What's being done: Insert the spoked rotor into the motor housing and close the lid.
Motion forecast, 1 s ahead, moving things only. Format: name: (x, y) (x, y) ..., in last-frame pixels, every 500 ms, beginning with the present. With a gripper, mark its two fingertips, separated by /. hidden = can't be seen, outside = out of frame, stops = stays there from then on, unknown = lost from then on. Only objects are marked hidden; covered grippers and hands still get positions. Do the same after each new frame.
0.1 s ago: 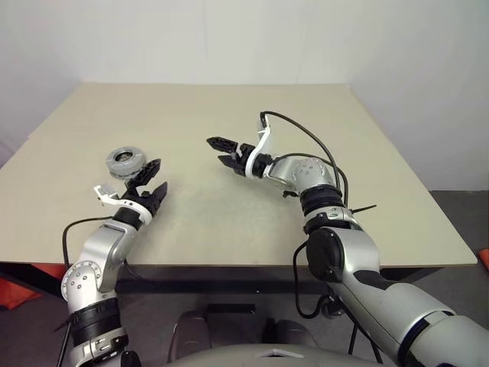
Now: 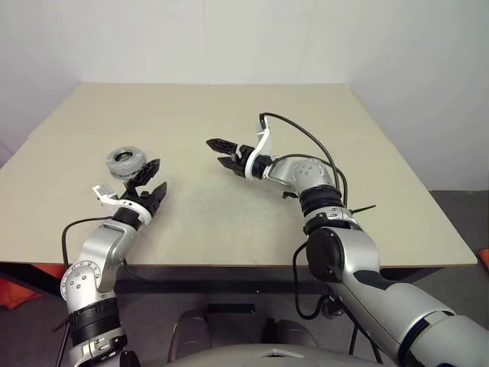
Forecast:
left gripper: (159, 159)/(166, 182) (178, 171)/(169, 179) (197, 183)/(173, 176)
right gripper: (206, 141)/(218, 158) (222, 160)/(235, 160) (238, 179)/(252, 162)

